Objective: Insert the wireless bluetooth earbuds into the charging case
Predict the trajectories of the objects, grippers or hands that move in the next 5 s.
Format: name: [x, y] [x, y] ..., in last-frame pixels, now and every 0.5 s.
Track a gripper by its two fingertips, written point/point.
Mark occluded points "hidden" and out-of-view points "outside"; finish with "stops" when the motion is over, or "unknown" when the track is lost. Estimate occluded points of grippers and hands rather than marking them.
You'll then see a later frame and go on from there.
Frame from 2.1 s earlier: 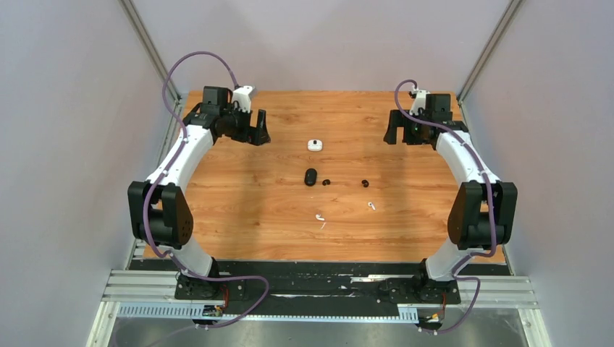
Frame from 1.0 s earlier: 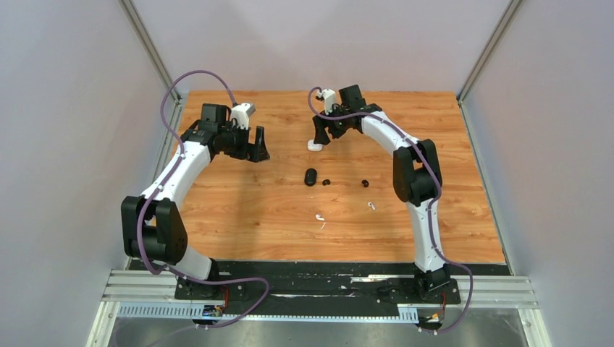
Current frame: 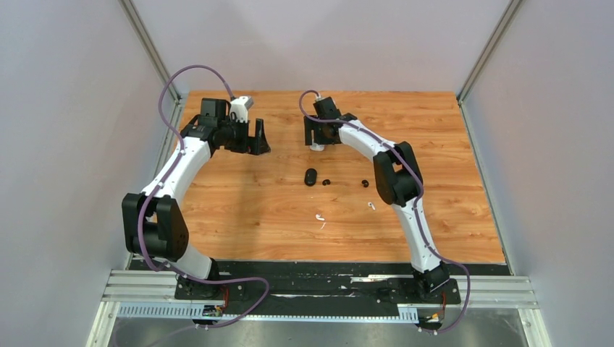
white charging case: [317, 146] [319, 154] hidden [321, 167] [321, 167] [321, 167] [320, 168] [320, 169] [320, 169] [317, 143] [310, 98]
black charging case: [311, 177] [311, 177] [309, 190] stops
robot's left gripper: [249, 147]/[270, 149] [250, 147]/[271, 148] [251, 148]/[271, 150] [253, 148]/[272, 149] [254, 149]/[274, 149] [251, 150]/[271, 153] [251, 154]/[271, 157] [253, 153]/[272, 156] [255, 155]/[274, 157] [271, 136]/[287, 137] [296, 109]/[306, 116]
robot's right gripper: [308, 144]/[327, 143] [311, 150]/[323, 147] [319, 184]/[320, 167] [308, 150]/[325, 139] [310, 167]/[323, 153] [333, 168]/[326, 147] [325, 176]/[315, 160] [328, 180]/[321, 166] [324, 176]/[322, 166] [324, 157]/[325, 147] [305, 107]/[310, 94]

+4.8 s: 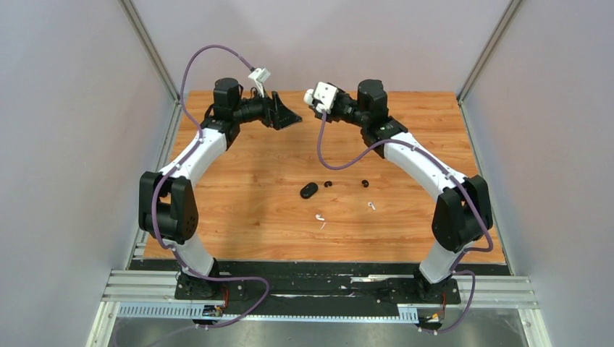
white charging case: [311, 97] [308, 99] [306, 101] [304, 102] [306, 111] [308, 120] [310, 123] [311, 122] [313, 120] [313, 121] [317, 126]
robot's left gripper: [290, 112]/[302, 118] [299, 104]/[307, 110] [305, 104]/[308, 108] [305, 105]/[306, 106] [305, 111]/[307, 113] [305, 120]/[306, 125] [310, 127]/[310, 133] [310, 126]/[311, 131] [311, 124]/[312, 128] [311, 124]/[312, 128] [306, 118]/[312, 129]
robot's right gripper: [310, 106]/[315, 93] [304, 106]/[309, 93] [303, 110]/[307, 97] [302, 110]/[306, 97] [306, 114]/[315, 85] [315, 133]/[315, 112] [313, 131]/[315, 118] [320, 119]/[323, 109] [320, 118]/[321, 113] [317, 118]/[318, 115] [318, 121]/[319, 119]

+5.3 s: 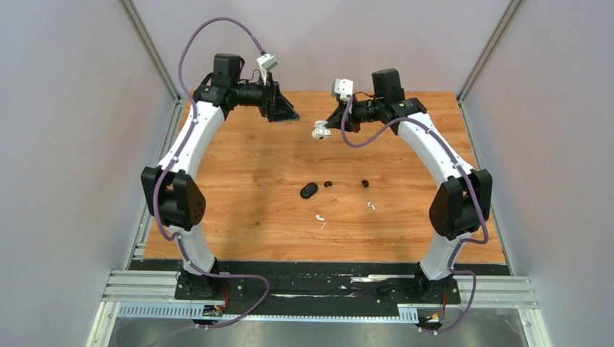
white charging case: [321, 130] [312, 139] [309, 140] [307, 142] stops
robot's left gripper: [294, 108]/[300, 117] [299, 130]/[304, 126] [304, 135]/[307, 134] [305, 136]/[307, 135] [306, 137]/[308, 136] [306, 137]/[308, 137] [306, 139]/[308, 139] stops
robot's right gripper: [325, 126]/[326, 124] [315, 135]/[315, 133] [311, 136]/[310, 133] [309, 137]/[309, 134] [308, 138]/[308, 135] [308, 138]/[308, 136] [308, 137]/[308, 135] [308, 138]/[308, 135] [335, 131]/[338, 116] [365, 193]/[366, 186] [372, 204]/[372, 197]

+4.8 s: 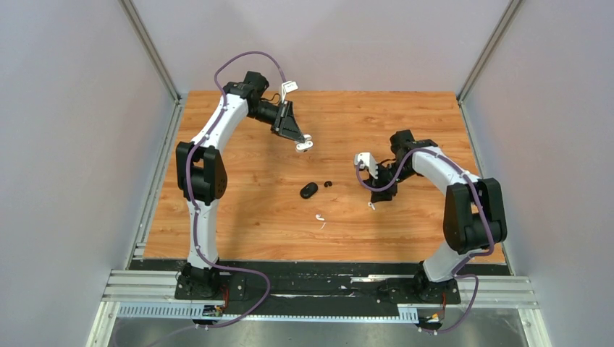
white charging case: [304, 144] [303, 147] [303, 148] [303, 148] [303, 149] [301, 150] [294, 153] [288, 156] [283, 160] stops
white earbud: [371, 205] [371, 205] [364, 204] [349, 200] stops
robot's left gripper: [304, 141]/[305, 141] [303, 143]/[305, 143] [303, 144]/[305, 143] [303, 145]/[305, 144] [303, 145]/[304, 145] [300, 147]/[301, 147] [297, 149]/[298, 149] [286, 152]/[287, 151] [282, 156]/[284, 156] stops
robot's right gripper: [371, 201]/[371, 194] [371, 206]/[371, 201] [364, 206]/[363, 204] [351, 203]/[351, 202] [351, 189]/[351, 187] [349, 193]/[348, 190] [342, 190]/[342, 187] [328, 190]/[328, 186] [322, 204]/[320, 199] [322, 213]/[318, 207] [320, 220]/[314, 213]

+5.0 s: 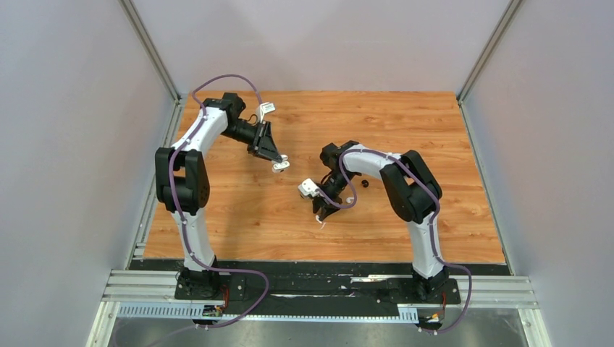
white charging case: [280, 164] [279, 166] [280, 165] [280, 163] [281, 163] [281, 163] [283, 161] [288, 154] [294, 148] [301, 143] [303, 139]
white earbud: [319, 219] [316, 220] [317, 220] [317, 219] [318, 218] [318, 217] [317, 217] hidden hidden hidden [317, 131]
robot's left gripper: [279, 160]/[281, 160] [279, 162]/[280, 162] [279, 162]/[281, 161] [279, 160]/[281, 160] [280, 159]/[282, 159] [280, 159]/[282, 159] [280, 159]/[282, 158] [282, 153]/[284, 152] [301, 142]/[304, 141] [302, 149]/[305, 147] [301, 136]/[304, 135]
robot's right gripper: [320, 221]/[314, 214] [316, 223]/[311, 217] [321, 227]/[317, 219] [320, 219]/[319, 209] [318, 218]/[319, 210] [318, 219]/[318, 212] [316, 216]/[317, 212] [324, 195]/[324, 192] [334, 148]/[334, 145] [332, 131]/[333, 129] [315, 134]/[315, 131]

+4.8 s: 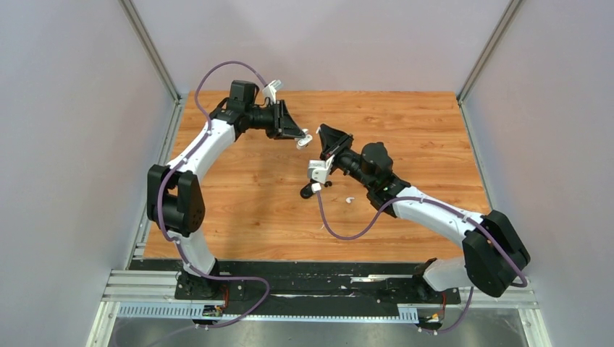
white earbud: [319, 130] [313, 131] [308, 132] [305, 133] [302, 135] [301, 135] [299, 134] [297, 132] [296, 131] [296, 132] hidden
robot's right gripper: [319, 131]/[320, 128] [309, 139]/[309, 137] [309, 135]/[309, 133] [307, 134]/[307, 131] [304, 137]/[304, 135] [304, 137]/[304, 135] [303, 134]/[303, 132] [304, 132]/[304, 130] [301, 130]/[301, 128] stops

